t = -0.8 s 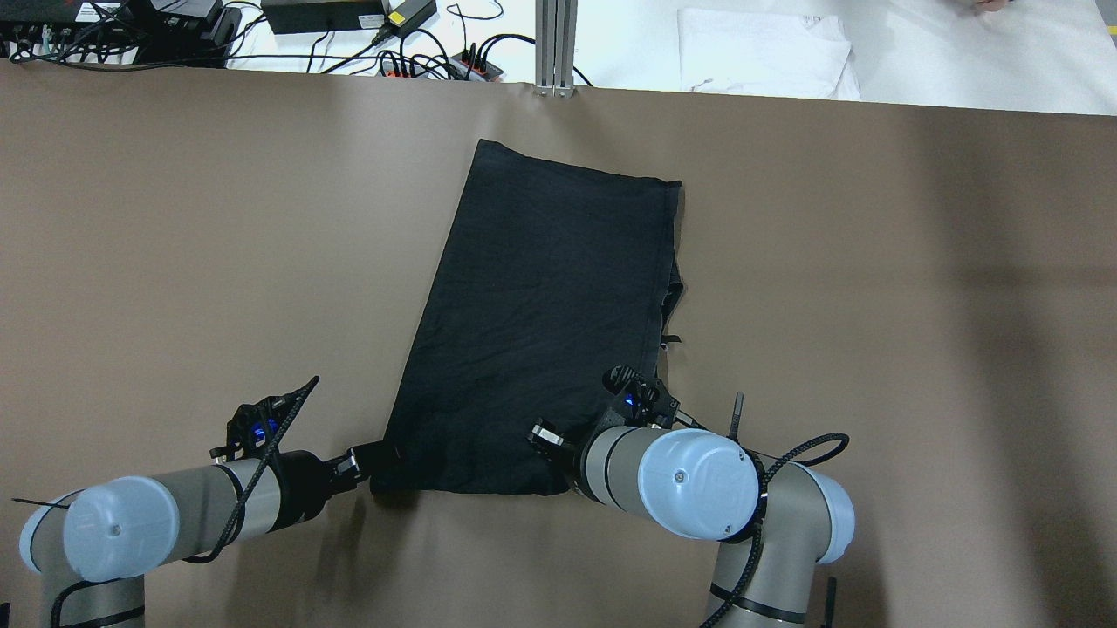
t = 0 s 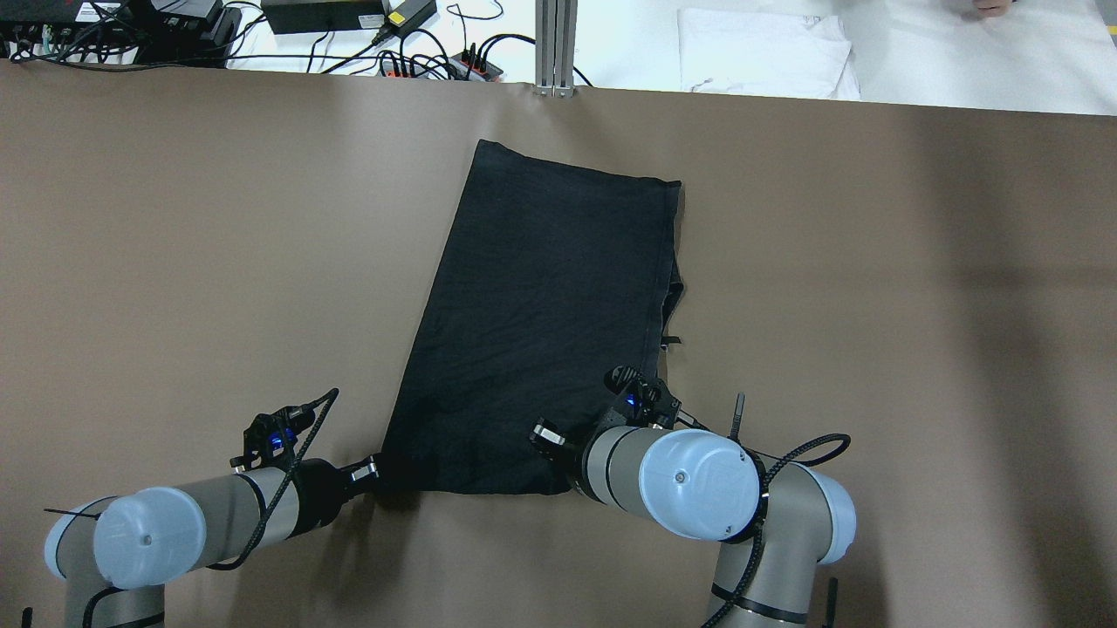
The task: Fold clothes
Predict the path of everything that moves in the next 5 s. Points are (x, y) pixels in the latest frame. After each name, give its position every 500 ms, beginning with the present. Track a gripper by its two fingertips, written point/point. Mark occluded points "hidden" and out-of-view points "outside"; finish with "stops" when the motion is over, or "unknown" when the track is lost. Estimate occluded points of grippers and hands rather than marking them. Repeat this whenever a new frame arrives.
black garment: (539, 326) (541, 326) (549, 357) (558, 423) (570, 367) (574, 356) (574, 344) stops
robot's left gripper: (376, 481)/(415, 461) (404, 470)/(407, 469) (405, 483)/(406, 483) (418, 541)/(419, 540) (452, 422)/(453, 421) (463, 314)/(465, 314) (454, 285)/(456, 285) (459, 281)/(461, 280) (438, 253)/(462, 239) (360, 197)/(410, 171) (347, 187)/(396, 161)
robot's right gripper: (546, 449)/(555, 454) (547, 449)/(555, 454) (561, 491)/(569, 496) (575, 558)/(585, 563) (607, 463)/(616, 469) (619, 377)/(627, 383) (609, 329)/(616, 335) (607, 317)/(614, 322) (594, 306)/(626, 329) (534, 326)/(588, 360) (514, 342)/(569, 364)

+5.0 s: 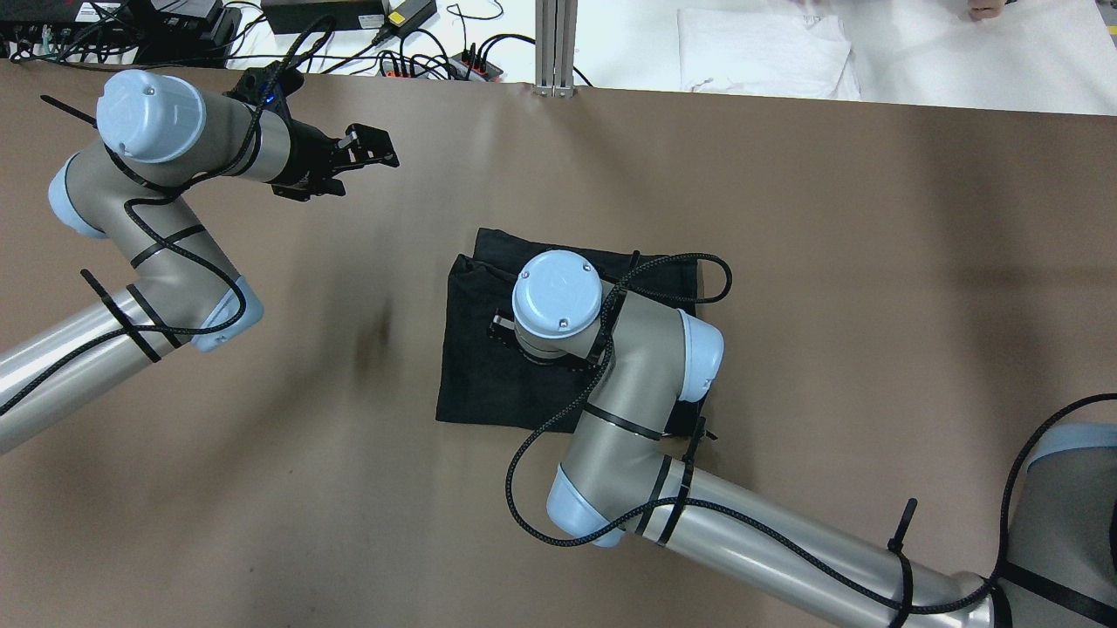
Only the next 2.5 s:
robot's left gripper: (347, 188)/(396, 161) (345, 189)/(394, 163) (346, 194)/(395, 168) (337, 179)/(387, 157) (217, 99)/(274, 96) (81, 40)/(149, 56)
robot's right gripper: (514, 342)/(569, 365) (557, 306)/(612, 319) (625, 246)/(679, 253) (689, 184)/(746, 183) (853, 137)/(915, 115) (1054, 171)/outside

